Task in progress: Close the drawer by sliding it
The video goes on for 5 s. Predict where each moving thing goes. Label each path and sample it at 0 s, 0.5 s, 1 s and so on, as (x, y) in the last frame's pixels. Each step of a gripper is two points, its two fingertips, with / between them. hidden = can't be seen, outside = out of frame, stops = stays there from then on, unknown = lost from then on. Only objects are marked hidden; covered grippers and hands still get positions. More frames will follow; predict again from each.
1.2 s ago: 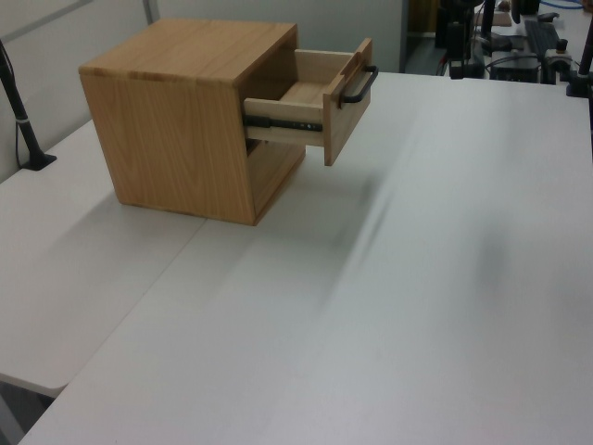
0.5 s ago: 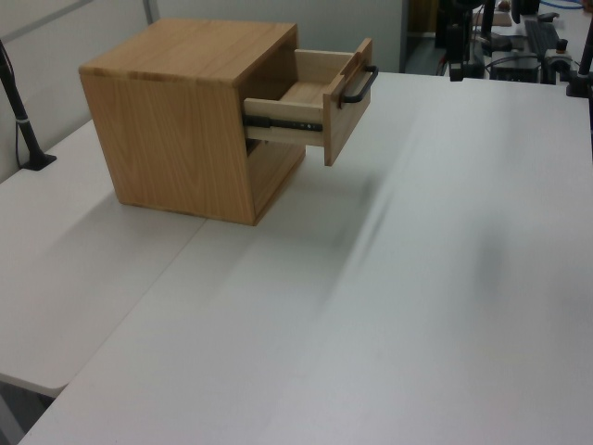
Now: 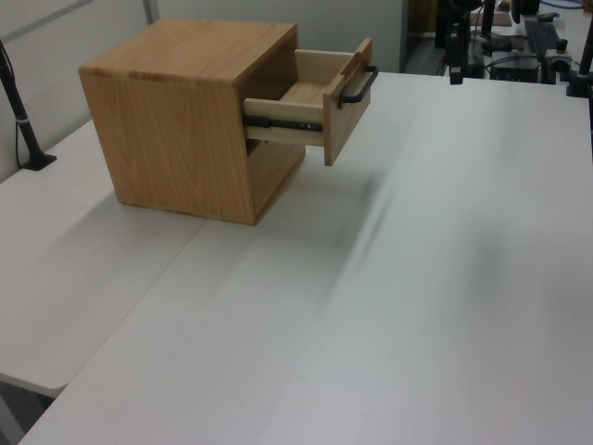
wooden drawer with black handle: (317, 100) (317, 100) (317, 100) (315, 100) (280, 96) (241, 92) stops
gripper: (460, 71)/(456, 83) (444, 94)/(444, 95) (410, 107)/(410, 107) (373, 109)/(373, 109) (331, 94)/(331, 94) (291, 86)/(291, 86) (289, 87)/(288, 87) (304, 104)/(304, 104) (383, 108)/(383, 108) (442, 85)/(442, 86) (457, 76)/(454, 81)

